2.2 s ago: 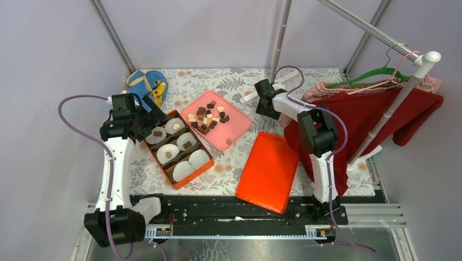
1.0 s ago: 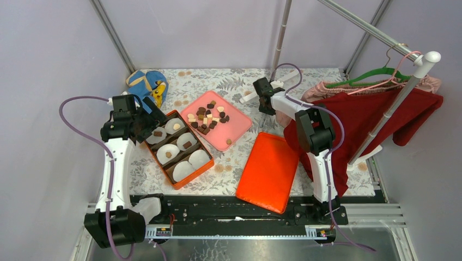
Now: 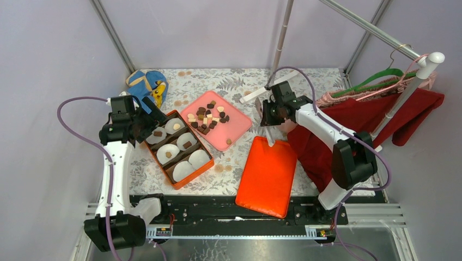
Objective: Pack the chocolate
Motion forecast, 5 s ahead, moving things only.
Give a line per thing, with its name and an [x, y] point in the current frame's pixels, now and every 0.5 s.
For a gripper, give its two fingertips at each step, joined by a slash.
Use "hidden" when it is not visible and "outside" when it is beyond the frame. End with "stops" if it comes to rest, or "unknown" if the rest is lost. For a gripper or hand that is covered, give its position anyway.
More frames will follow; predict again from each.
metal tongs with white handle: [264, 123] [247, 127] [242, 133] [240, 137] [241, 135] [234, 124] [232, 125] [237, 132] [231, 135] [228, 137] [227, 137]
robot's left gripper: [152, 131]/[167, 117] [152, 132]/[167, 117] [152, 132]/[167, 117] [152, 135]/[168, 121] [154, 141]/[170, 127] [151, 145]/[167, 132] [148, 140]/[165, 128] [150, 142]/[168, 129] [151, 140]/[169, 128] [153, 142]/[171, 130] [154, 143]/[172, 131]
robot's right gripper: [262, 125]/[265, 124] [245, 130]/[248, 130] [237, 140]/[240, 138] [240, 140]/[243, 139] [240, 139]/[242, 137] [234, 127]/[236, 126] [231, 130]/[234, 128] [237, 136]/[240, 135] [230, 141]/[234, 139] [227, 142]/[232, 140] [227, 146]/[233, 142]

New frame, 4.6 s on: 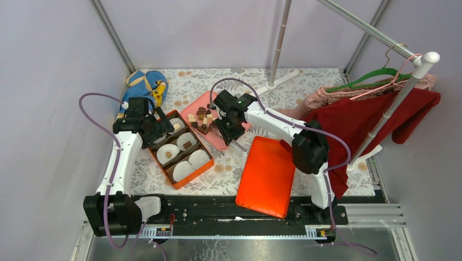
metal tongs with white handle: [227, 138] [227, 137] [219, 139] [217, 138] [219, 141] [222, 150] [222, 165] [222, 165] [221, 152] [224, 134] [219, 134]
brown chocolate piece: [206, 131] [206, 131] [206, 131] [205, 131] [204, 134] [202, 143] [201, 159] stops
robot's right gripper: [227, 144]/[233, 141] [226, 146]/[233, 142] [221, 145]/[228, 141] [220, 144]/[225, 140] [224, 138]/[229, 135] [219, 160]/[224, 154] [221, 170]/[225, 164] [220, 169]/[226, 162] [218, 148]/[224, 143] [222, 136]/[228, 133] [220, 140]/[226, 137]

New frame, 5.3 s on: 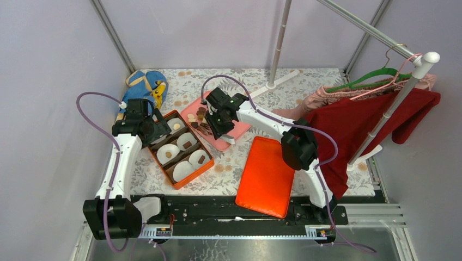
metal tongs with white handle: [215, 134] [214, 133] [210, 144] [206, 155] [204, 168] [204, 171] [204, 170] [203, 167] [199, 160] [224, 135] [266, 118]
brown chocolate piece: [201, 129] [200, 126] [192, 138] [184, 150] [182, 166] [182, 170] [177, 173] [173, 174] stops
robot's right gripper: [216, 138]/[221, 135] [214, 137]/[219, 134] [223, 139]/[227, 136] [211, 149]/[215, 144] [205, 174]/[208, 169] [206, 176]/[209, 171] [206, 176]/[209, 170] [204, 168]/[206, 163] [199, 166]/[202, 161] [219, 145]/[223, 141] [266, 116]/[271, 116]

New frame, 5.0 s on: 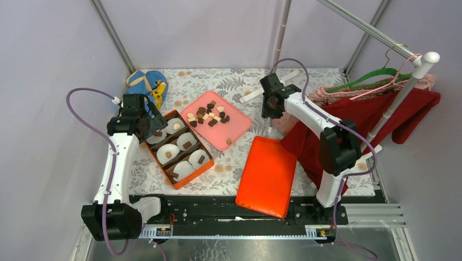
orange box lid: [266, 177] [266, 177] [266, 177] [266, 177] [267, 176] [258, 159] [239, 149] [234, 145] [234, 148] stops
robot's left gripper: [144, 138]/[163, 126] [143, 139]/[162, 126] [145, 140]/[164, 127] [150, 140]/[168, 128] [150, 141]/[168, 129] [153, 137]/[171, 125] [166, 122]/[182, 111] [187, 119]/[199, 108] [202, 117]/[215, 107] [208, 112]/[217, 106] [211, 109]/[213, 107]
robot's right gripper: [266, 117]/[271, 117] [267, 111]/[276, 114] [261, 106]/[278, 113] [245, 145]/[260, 147] [249, 155]/[249, 155] [237, 143]/[237, 143] [219, 128]/[219, 128] [218, 129]/[218, 129] [217, 131]/[217, 131] stops

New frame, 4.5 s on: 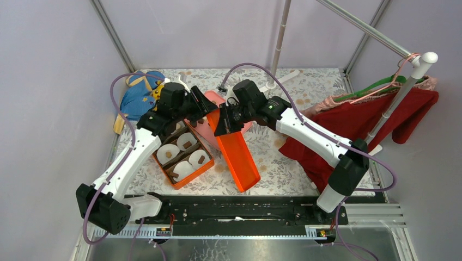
orange box lid: [234, 149] [235, 149] [229, 134] [217, 125] [218, 125] [217, 119] [208, 120] [199, 122] [183, 133] [172, 142] [172, 145]
robot's left gripper: [209, 112]/[217, 106] [211, 109]/[213, 107] [203, 94]/[206, 93] [197, 96]/[199, 95] [192, 95]/[195, 93] [178, 94]/[193, 79] [160, 82]/[176, 67] [141, 102]/[156, 85] [140, 119]/[154, 101] [141, 143]/[154, 125] [138, 146]/[150, 128]
robot's right gripper: [215, 134]/[215, 134] [215, 134]/[216, 134] [212, 137]/[230, 127] [211, 149]/[224, 136] [222, 135]/[223, 135] [218, 135]/[219, 133] [215, 129]/[217, 127] [204, 121]/[205, 121] [179, 126]/[179, 126] [178, 130]/[179, 131] [179, 134]/[179, 135]

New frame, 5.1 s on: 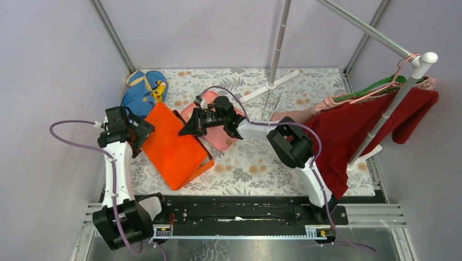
robot's left gripper: [140, 149]/[152, 131] [144, 152]/[155, 134] [148, 156]/[159, 138] [150, 156]/[161, 139] [151, 155]/[161, 138] [153, 153]/[163, 136] [161, 149]/[172, 133] [148, 147]/[161, 130] [152, 157]/[165, 140] [160, 147]/[171, 131] [161, 146]/[173, 130]
robot's right gripper: [179, 135]/[180, 135] [179, 134]/[180, 134] [179, 132]/[180, 133] [184, 133]/[189, 137] [188, 124]/[201, 128] [191, 133]/[207, 133] [192, 145]/[206, 145] [194, 146]/[206, 146] [196, 147]/[206, 148] [194, 148]/[207, 149] [197, 145]/[203, 147]

